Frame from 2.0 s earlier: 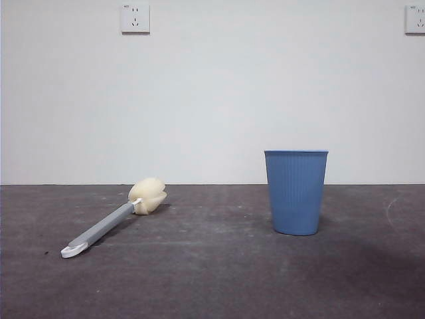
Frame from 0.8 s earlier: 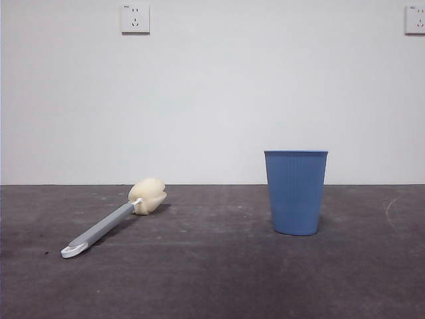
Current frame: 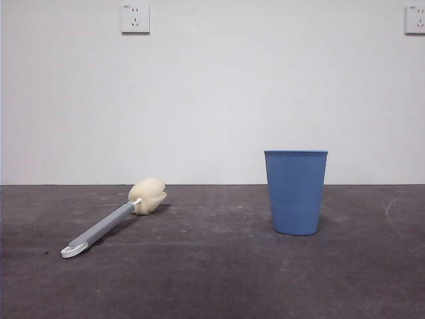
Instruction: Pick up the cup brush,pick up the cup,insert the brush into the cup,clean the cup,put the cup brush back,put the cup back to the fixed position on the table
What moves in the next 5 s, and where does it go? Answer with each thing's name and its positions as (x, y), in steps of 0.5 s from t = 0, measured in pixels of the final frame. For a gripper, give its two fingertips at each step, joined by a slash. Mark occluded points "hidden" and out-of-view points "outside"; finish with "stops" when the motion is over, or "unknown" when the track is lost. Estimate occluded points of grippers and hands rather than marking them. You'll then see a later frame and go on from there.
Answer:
cup brush with gray handle and cream sponge head: (118, 215) (118, 215) (118, 215) (118, 215) (118, 215) (118, 215) (123, 215) (130, 169) (124, 119) (110, 90) (103, 74)
left gripper: outside outside (49, 113)/(103, 92) (53, 204)/(116, 203) (72, 237)/(103, 239) (76, 239)/(102, 242) (76, 243)/(94, 248) (75, 194)/(94, 198) (57, 141)/(77, 145) (30, 114)/(49, 116) (15, 98)/(33, 100)
right gripper: outside outside outside outside outside outside outside outside (360, 51)/(407, 72) (313, 143)/(363, 160) (277, 197)/(327, 208)

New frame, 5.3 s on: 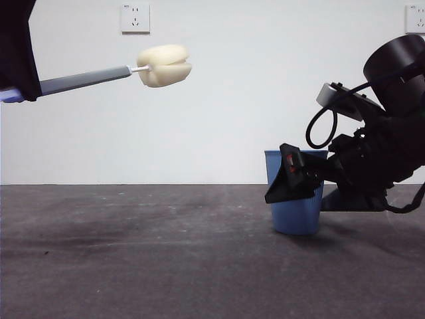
cup brush with gray handle and cream sponge head: (103, 74) (105, 72) (106, 74) (110, 82) (129, 102) (158, 126) (180, 141) (145, 136) (148, 138) (185, 143) (141, 135)
blue ribbed plastic cup: (296, 191) (299, 189) (309, 168) (333, 139) (350, 121) (323, 118) (294, 126) (289, 127) (289, 127) (289, 127) (292, 125)
left gripper: (15, 98)/(33, 100) (19, 96)/(39, 98) (13, 98)/(32, 101) (4, 104)/(16, 107) (3, 119)/(11, 124) (30, 141)/(47, 148) (69, 153)/(93, 163) outside (58, 158)/(84, 169) (75, 154)/(101, 165) outside
right gripper: (266, 200)/(312, 208) (268, 204)/(306, 210) (282, 191)/(317, 194) (321, 173)/(349, 168) (365, 163)/(368, 146) (355, 160)/(342, 137) (332, 167)/(314, 142) (327, 166)/(307, 142) (326, 166)/(307, 142) (328, 167)/(309, 142) (326, 165)/(310, 140)

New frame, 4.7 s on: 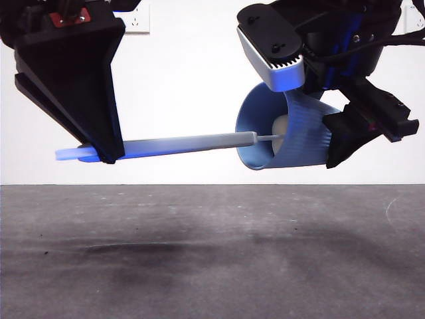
cup brush with gray handle and cream sponge head: (193, 142) (119, 131) (86, 95) (114, 107) (135, 175) (132, 198) (134, 208) stops
blue ribbed plastic cup: (290, 127) (292, 123) (297, 100) (323, 19) hidden hidden hidden (309, 1) (269, 75) (286, 148) (285, 180)
left gripper: (84, 152)/(112, 163) outside outside (64, 134)/(85, 140) (90, 201)/(109, 207) (92, 225)/(111, 231) (95, 234)/(120, 239) (91, 220)/(142, 217) (61, 79)/(114, 62) outside outside
right gripper: (329, 167)/(309, 142) (324, 164)/(311, 139) (306, 147)/(317, 128) outside outside outside outside (289, 0)/(329, 7) (249, 103)/(285, 101) (263, 174)/(297, 173) (261, 202)/(293, 203)

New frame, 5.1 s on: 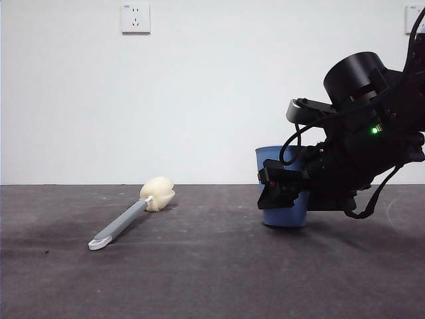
right gripper: (259, 207)/(291, 208) (256, 208)/(288, 208) (260, 221)/(309, 220) (314, 142)/(368, 162) outside outside outside outside outside outside outside

